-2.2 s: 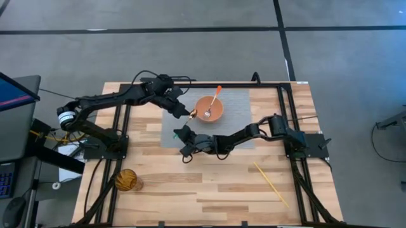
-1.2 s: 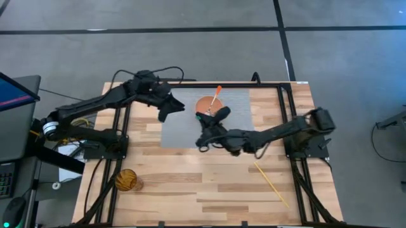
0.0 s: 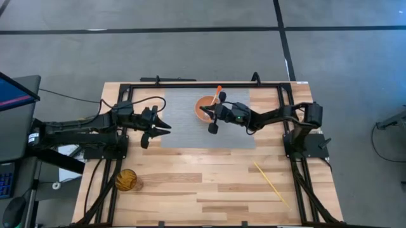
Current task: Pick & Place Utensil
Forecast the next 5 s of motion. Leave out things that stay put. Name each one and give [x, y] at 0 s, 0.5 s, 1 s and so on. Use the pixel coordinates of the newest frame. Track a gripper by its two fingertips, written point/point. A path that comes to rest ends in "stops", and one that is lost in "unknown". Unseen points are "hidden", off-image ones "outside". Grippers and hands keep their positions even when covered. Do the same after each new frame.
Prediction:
left gripper: [171, 127]/[171, 132] [171, 127]/[171, 132] [171, 127]/[171, 132] [171, 127]/[171, 132] [171, 135]/[169, 139] [159, 152]/[154, 157] [176, 148]/[173, 154] [154, 156]/[152, 161] [137, 167]/[133, 173] [133, 169]/[129, 174] [133, 167]/[129, 173]
right gripper: [200, 106]/[199, 108] [200, 105]/[198, 110] [197, 112]/[195, 122] [226, 138]/[228, 150] [248, 158]/[254, 170] [240, 155]/[244, 167] [233, 154]/[237, 167] [229, 150]/[232, 163] [223, 146]/[226, 158] [222, 144]/[224, 156] [221, 143]/[223, 156]

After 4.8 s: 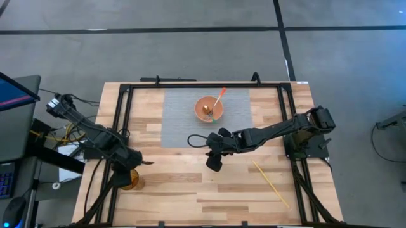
amber drinking glass: [131, 180] [131, 180] [131, 180] [131, 180] [131, 180] [131, 180] [131, 178] [144, 158] [161, 133] [174, 105] [173, 99]
left gripper: [133, 168]/[128, 174] [134, 164]/[129, 171] [134, 162]/[130, 169] [134, 164]/[129, 170] [133, 165]/[129, 171] [132, 168]/[128, 174] [132, 169]/[130, 173] [143, 150]/[141, 153] [157, 126]/[155, 129] [170, 99]/[170, 101] [170, 93]/[170, 96]
right gripper: [221, 144]/[223, 156] [221, 142]/[223, 155] [221, 139]/[222, 152] [221, 138]/[222, 151] [221, 138]/[222, 151] [221, 138]/[222, 151] [221, 138]/[222, 151] [220, 138]/[222, 150] [220, 138]/[221, 150] [218, 136]/[218, 149] [216, 135]/[216, 148]

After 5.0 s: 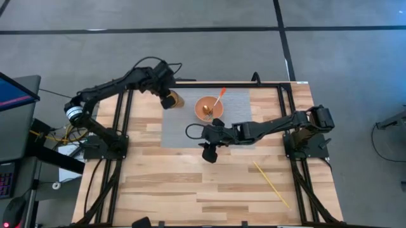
left gripper: [170, 93]/[170, 96] [171, 92]/[171, 96] [174, 85]/[173, 91] [172, 84]/[172, 91] [167, 87]/[168, 94] [162, 90]/[164, 96] stops
right gripper: [216, 135]/[216, 148] [216, 135]/[216, 148] [216, 135]/[216, 148] [224, 140]/[226, 153] [237, 150]/[242, 161] [251, 159]/[258, 169] [255, 162]/[263, 171] [257, 163]/[264, 172] stops

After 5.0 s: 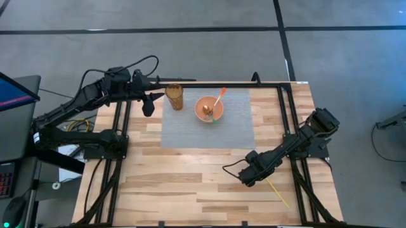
yellow straw: [271, 184] [271, 184] [271, 184] [269, 184] [246, 173] [204, 138] [178, 96] [176, 90] [177, 93] [179, 95] [181, 95]
left gripper: [162, 87]/[165, 94] [163, 87]/[166, 93] [163, 86]/[166, 92] [164, 84]/[166, 90] [164, 83]/[167, 89] [158, 84]/[161, 91] [152, 90]/[154, 96] [154, 94]/[156, 100] stops
right gripper: [258, 165]/[264, 173] [259, 168]/[262, 172] [259, 169]/[261, 171] [257, 170]/[258, 171] [238, 164]/[239, 166] [203, 136]/[203, 138] [178, 94]/[177, 95] [175, 84]/[175, 86] [175, 78]/[173, 85] [175, 76]/[171, 87] [184, 90]/[180, 102]

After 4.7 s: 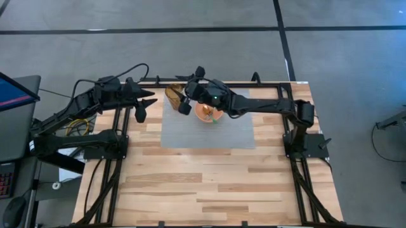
left gripper: [155, 94]/[158, 99] [156, 93]/[158, 98] [156, 92]/[159, 98] [137, 94]/[139, 101] [129, 105]/[132, 111] [138, 107]/[140, 113] [147, 110]/[149, 115] [153, 111]/[154, 117] stops
right gripper: [175, 77]/[171, 88] [190, 99]/[187, 111] [206, 122]/[203, 134] [238, 110]/[237, 120] [271, 109]/[271, 118] [266, 113]/[267, 121] [262, 117]/[262, 125] [258, 120]/[258, 128] stops

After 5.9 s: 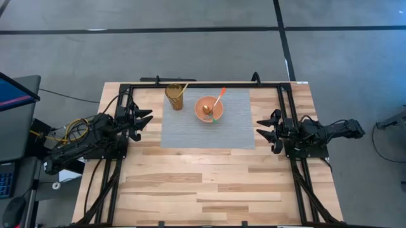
left gripper: [153, 111]/[154, 117] [153, 111]/[154, 117] [153, 115]/[154, 120] [155, 125]/[154, 131] stops

